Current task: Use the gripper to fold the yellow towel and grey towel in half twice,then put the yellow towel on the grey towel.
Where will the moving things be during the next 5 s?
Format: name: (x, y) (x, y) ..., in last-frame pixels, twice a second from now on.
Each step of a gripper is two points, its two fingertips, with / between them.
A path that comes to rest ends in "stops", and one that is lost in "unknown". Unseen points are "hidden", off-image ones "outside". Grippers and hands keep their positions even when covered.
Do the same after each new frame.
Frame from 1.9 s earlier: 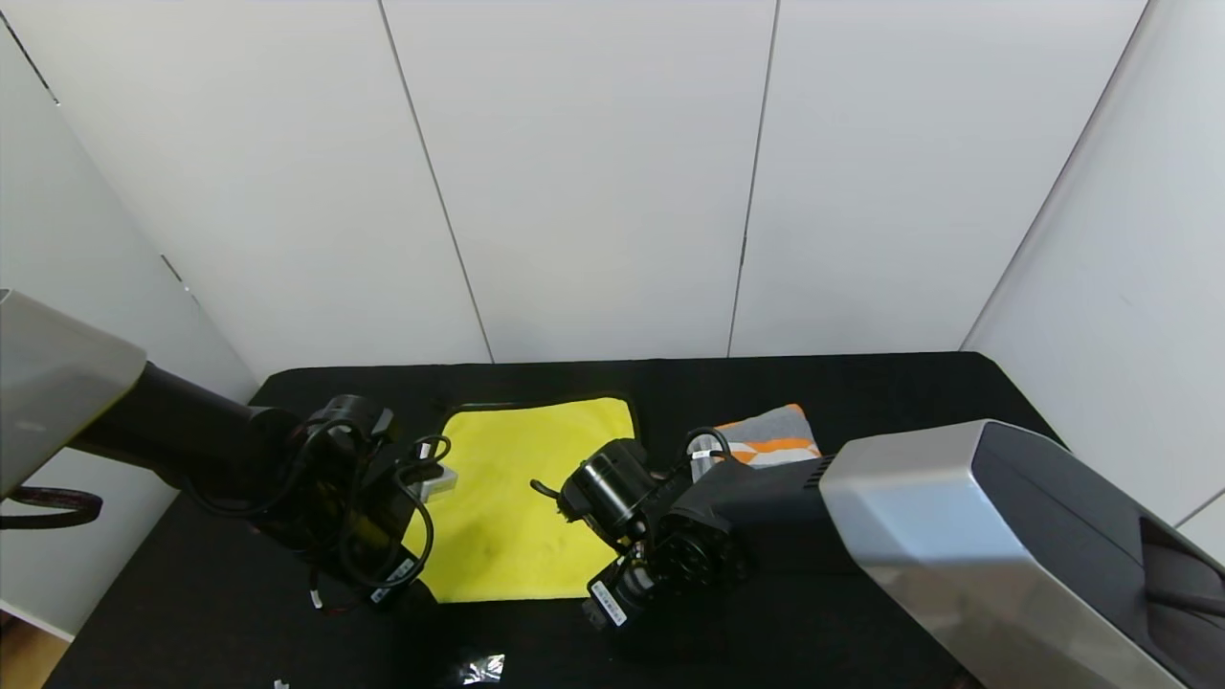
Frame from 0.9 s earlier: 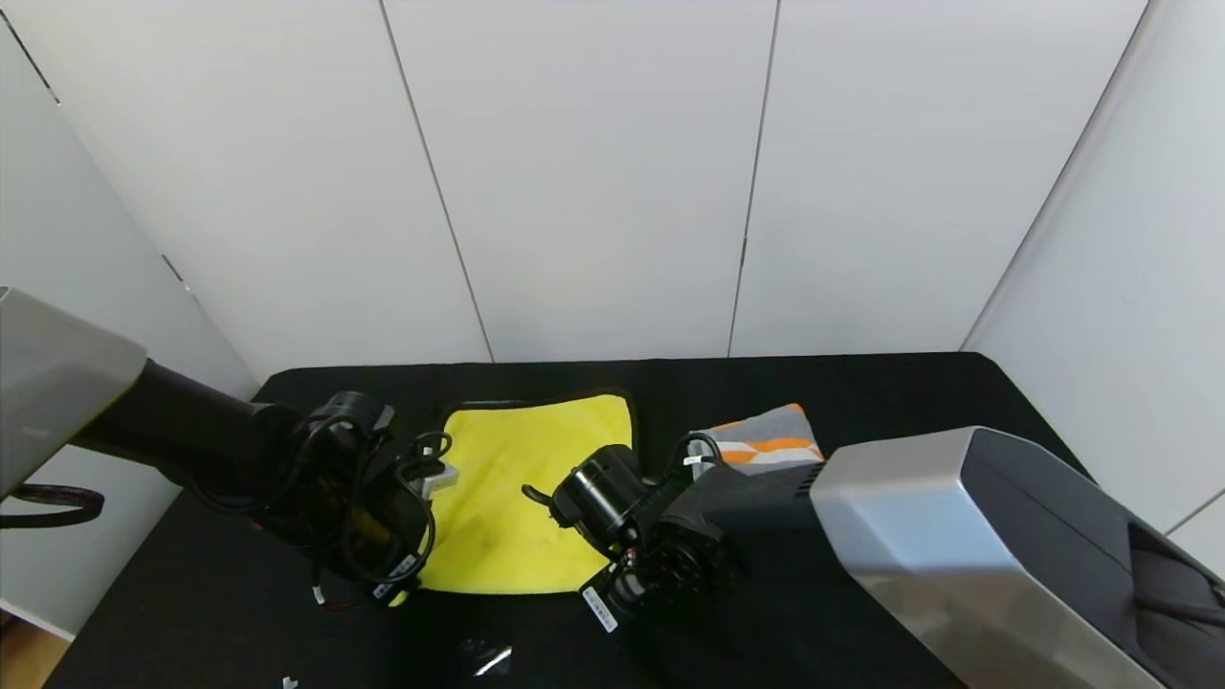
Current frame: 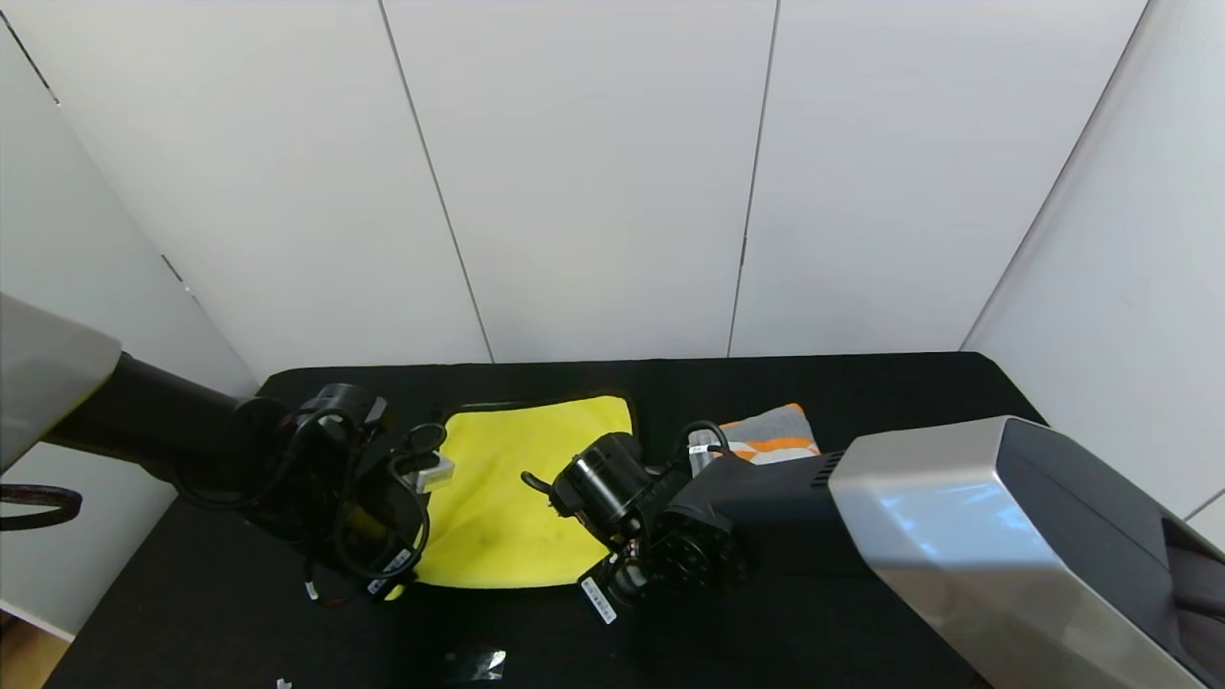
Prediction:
yellow towel: (523, 500) (522, 498) (517, 509) (507, 539) (496, 569) (493, 571) (498, 545) (502, 522) (508, 520) stops
robot's left gripper: (400, 575)/(404, 578) (397, 573)/(401, 576) (385, 592)/(388, 596) (359, 628)/(363, 632) (336, 666)/(340, 670) (340, 653)/(344, 657) (347, 599)/(351, 602) (355, 558)/(360, 561) (379, 538)/(383, 540) (391, 537)/(396, 539) (379, 526)/(418, 539)
robot's right gripper: (623, 574)/(627, 570) (620, 568)/(624, 564) (618, 579)/(622, 575) (632, 613)/(637, 609) (636, 651)/(641, 647) (627, 641)/(633, 636) (610, 576)/(616, 572) (611, 528)/(616, 525) (615, 509)/(620, 507) (614, 509)/(625, 504) (593, 515)/(642, 494)

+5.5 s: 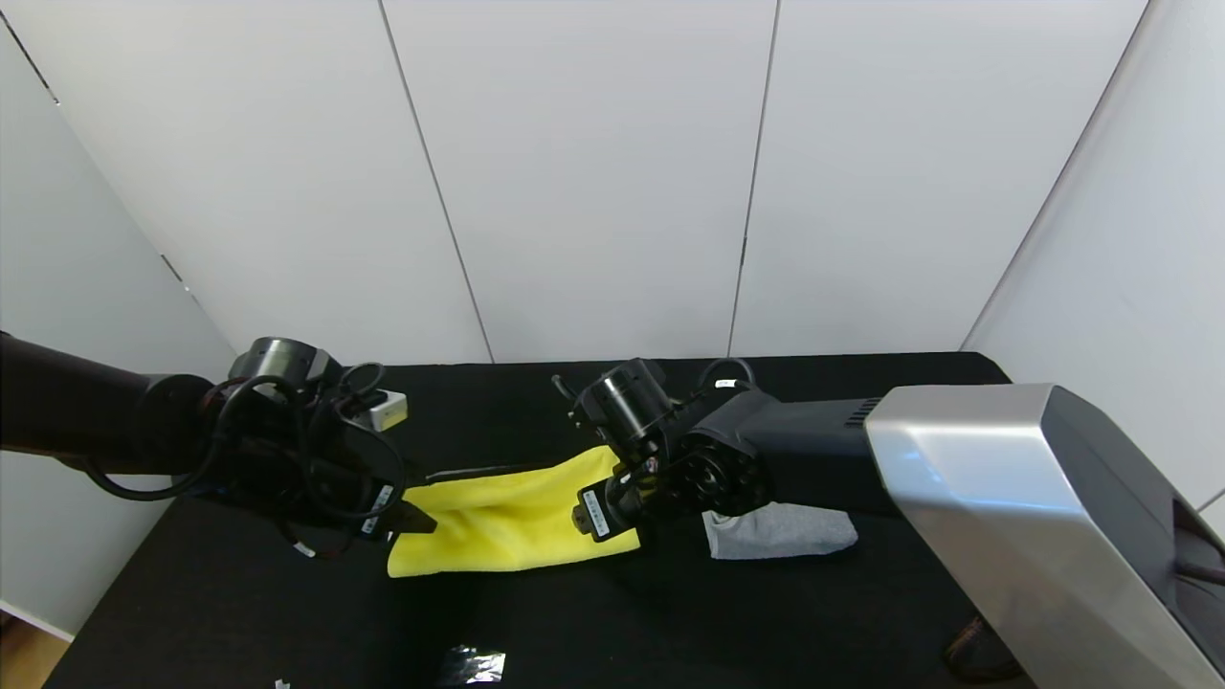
robot's left gripper: (368, 509)/(427, 528) (355, 504)/(422, 525) (357, 496)/(433, 509) (366, 486)/(442, 492) (361, 492)/(440, 490) (354, 528)/(435, 529) (379, 531)/(455, 529) (376, 534)/(452, 529) (365, 538)/(441, 532) (368, 541)/(444, 535) (379, 544)/(445, 538)
robot's right gripper: (582, 519)/(647, 491) (574, 520)/(646, 489) (572, 518)/(646, 487) (568, 518)/(645, 488) (573, 512)/(651, 484) (596, 524)/(682, 489) (652, 522)/(742, 485) (710, 496)/(802, 465) (759, 471)/(839, 443) (769, 460)/(848, 436) (770, 464)/(849, 439)

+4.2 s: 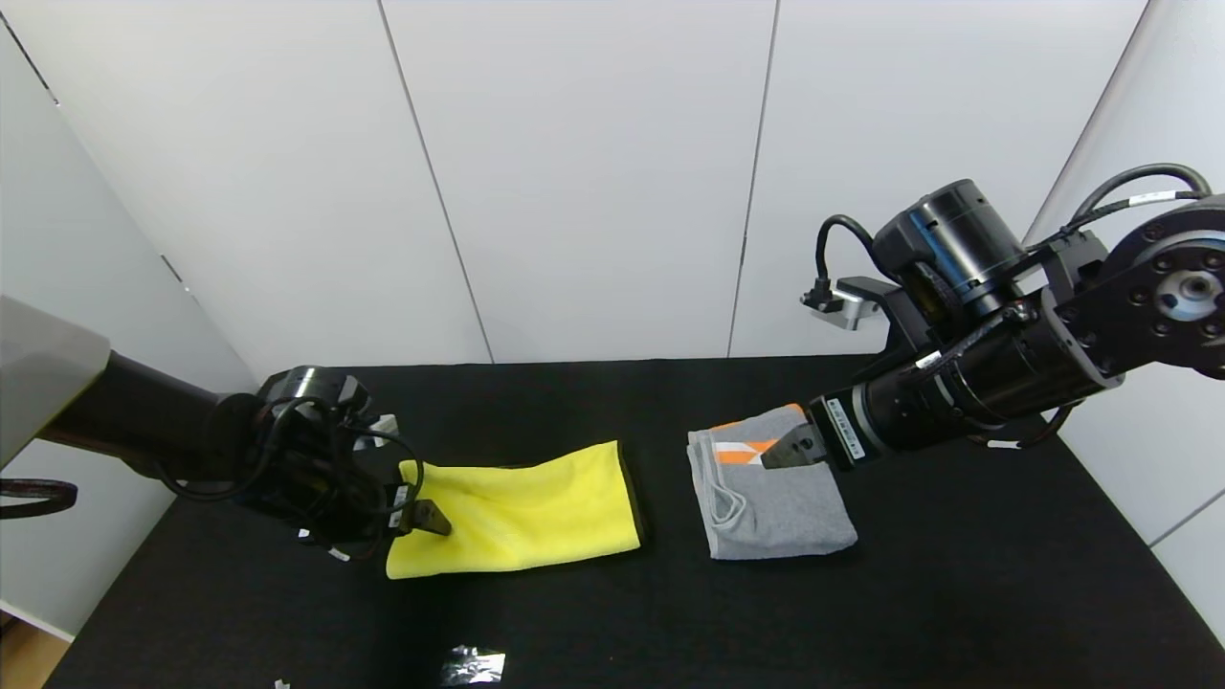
yellow towel: (519, 513) (519, 513) (519, 513) (519, 511) (514, 511) (462, 522) (424, 526) (429, 523) (458, 525) (473, 528) (473, 529)
robot's left gripper: (365, 540)/(441, 534) (372, 543)/(447, 536) (391, 544)/(436, 540) (411, 542)/(416, 542) (404, 535)/(409, 534) (344, 535)/(349, 535) (296, 526)/(301, 527) (342, 501)/(348, 503) (410, 503)/(415, 505) (450, 528)/(455, 529) (460, 531)/(491, 539)

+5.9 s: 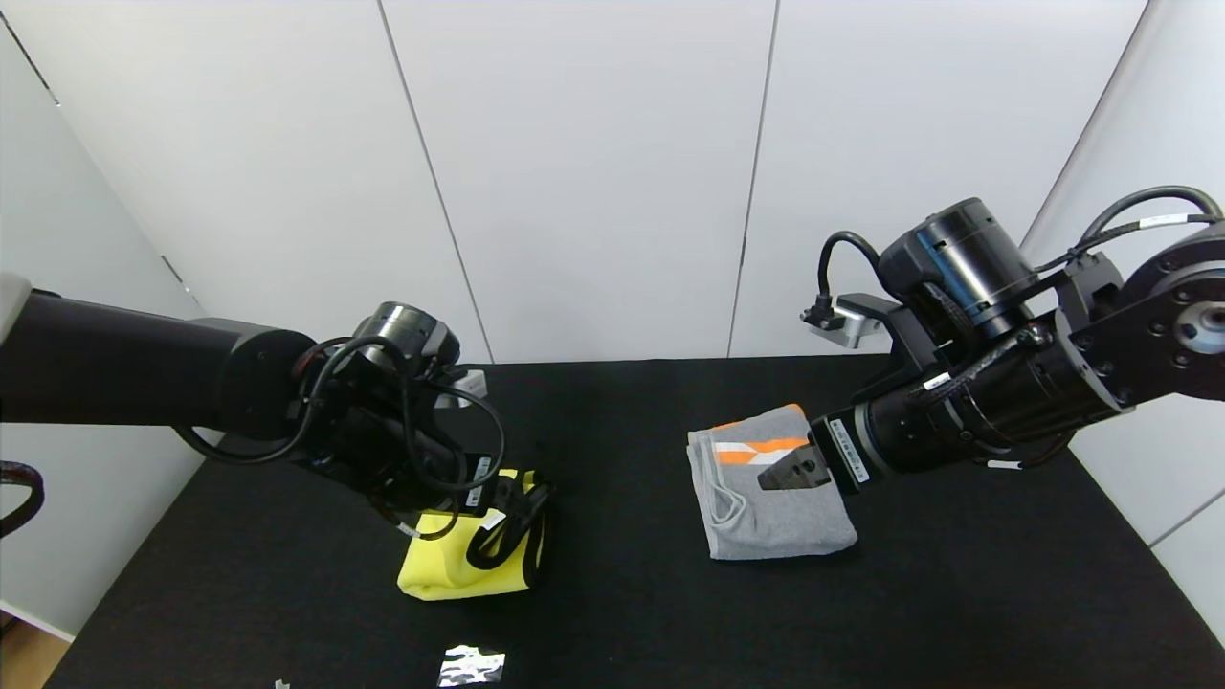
robot's left gripper: (447, 506)/(520, 513) (459, 530)/(537, 533) (484, 560)/(565, 564) (495, 567)/(576, 572) (489, 539)/(572, 543) (438, 511)/(522, 508) (377, 525)/(460, 519) (377, 548)/(458, 540) (408, 544)/(481, 531) stops

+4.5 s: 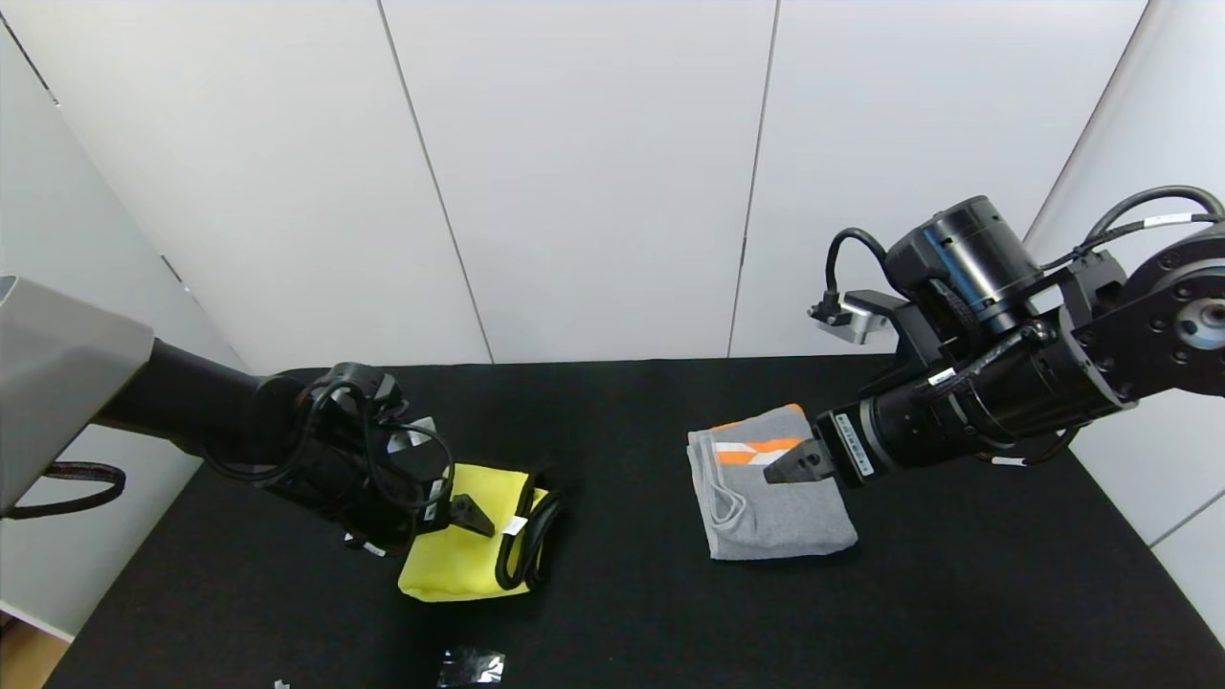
yellow towel: (478, 534) (478, 532) (478, 530) (480, 522) (487, 492) (526, 445) (599, 394) (691, 375) (780, 385) (835, 399) (846, 427)
robot's left gripper: (414, 550)/(485, 535) (413, 552)/(484, 538) (439, 542)/(461, 538) (447, 531)/(454, 529) (459, 496)/(465, 494) (497, 447)/(503, 445) (566, 398)/(572, 396) (653, 377)/(660, 375) (750, 386)/(758, 385) (800, 404)/(808, 403) (818, 422)/(826, 420)
robot's right gripper: (773, 477)/(850, 451) (772, 477)/(850, 452) (770, 479)/(847, 454) (775, 472)/(852, 449) (799, 442)/(873, 427) (825, 409)/(898, 404) (851, 384)/(922, 386) (874, 360)/(945, 366) (880, 355)/(950, 361) (877, 358)/(948, 363) (880, 366)/(950, 366)

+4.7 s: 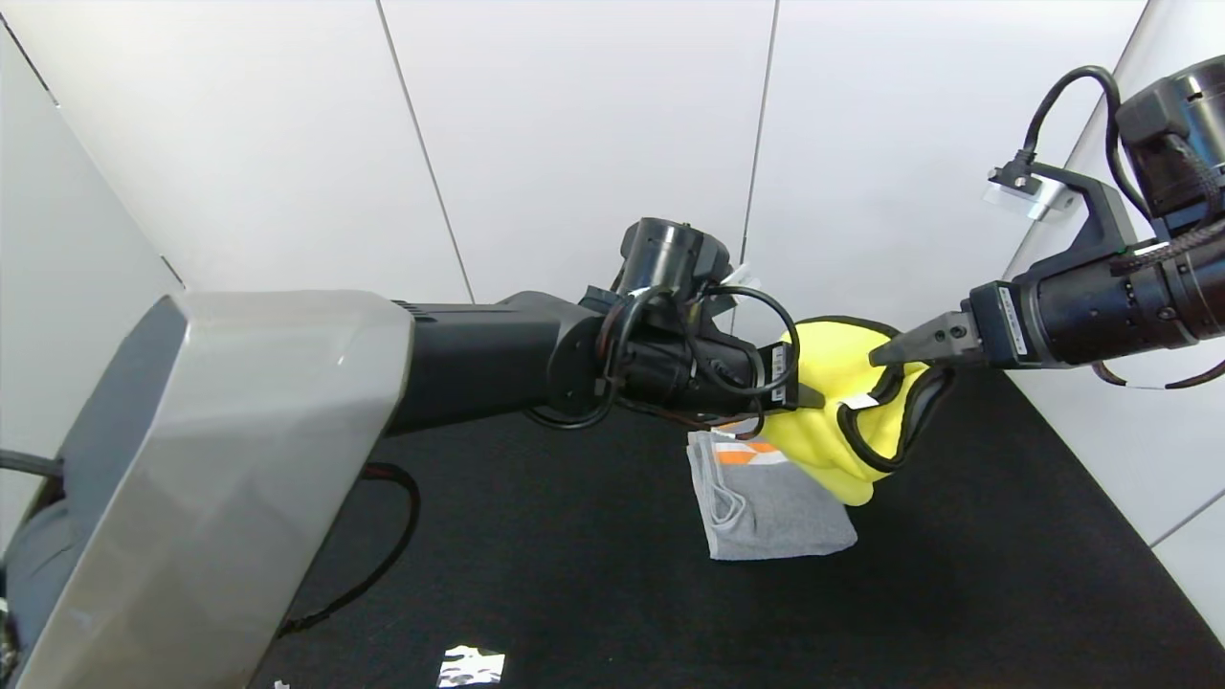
yellow towel: (848, 404) (844, 438) (811, 455) (793, 462) (779, 468) stops
robot's left gripper: (812, 406)/(820, 405) (813, 438)/(820, 437) (779, 459)/(786, 458) (755, 461)/(762, 460) (734, 466)/(777, 458) (716, 470)/(779, 462) (683, 452)/(757, 454) (626, 399)/(708, 411) (567, 376)/(657, 394) (488, 377)/(589, 400) (356, 418)/(472, 454)
robot's right gripper: (877, 360)/(948, 363) (880, 367)/(950, 366) (880, 367)/(950, 366) (880, 367)/(949, 366) (879, 366)/(946, 367) (877, 368)/(944, 369) (876, 369)/(944, 370) (873, 372)/(940, 372) (871, 383)/(939, 382) (889, 392)/(967, 388) (931, 414)/(1015, 405)

